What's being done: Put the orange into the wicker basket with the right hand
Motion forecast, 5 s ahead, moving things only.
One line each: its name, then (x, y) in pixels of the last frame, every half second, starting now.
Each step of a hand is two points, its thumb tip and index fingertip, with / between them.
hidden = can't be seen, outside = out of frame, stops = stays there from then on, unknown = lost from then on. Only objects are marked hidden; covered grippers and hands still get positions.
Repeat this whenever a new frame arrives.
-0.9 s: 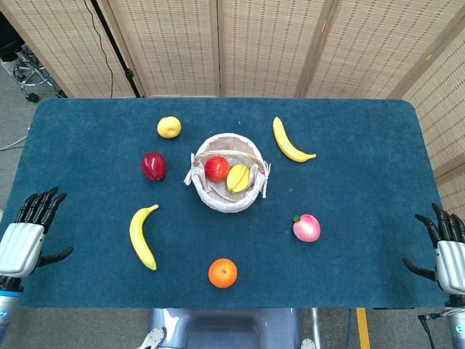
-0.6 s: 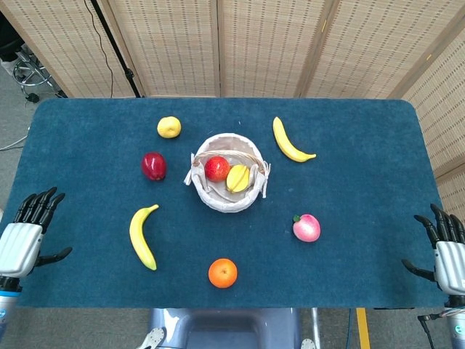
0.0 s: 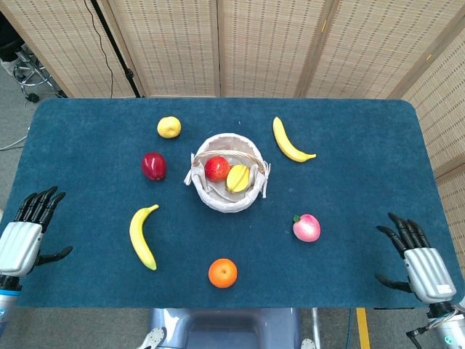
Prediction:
orange: (222, 273) (222, 273) (222, 273) (222, 273) (222, 273) (222, 273) (226, 275) (260, 233) (272, 204) (252, 193) (230, 191)
left robot hand: (73, 247)/(65, 193) (70, 246)/(61, 191) (67, 244)/(57, 190) (65, 243)/(54, 188) (60, 241)/(46, 186) (56, 238)/(40, 184) (56, 238)/(40, 183) (60, 238)/(46, 185) (64, 240)/(53, 186) stops
right robot hand: (376, 276)/(376, 227) (305, 321)/(286, 274) (267, 313)/(248, 272) (256, 289)/(243, 242) (240, 294)/(228, 246) (230, 294)/(219, 250) (229, 290)/(223, 259) (263, 252)/(258, 217) (271, 222)/(271, 188) (252, 211)/(251, 177) (228, 209)/(230, 173)

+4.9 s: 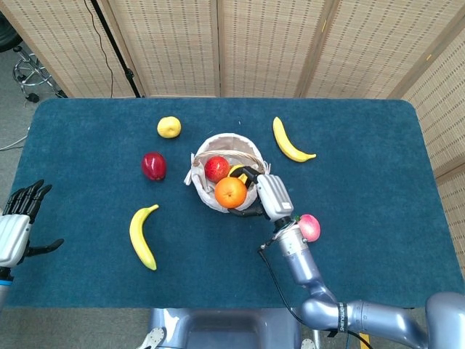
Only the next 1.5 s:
right robot hand: (229, 210)/(230, 175) (227, 207)/(230, 162) (240, 216)/(241, 164) (305, 241)/(296, 199)

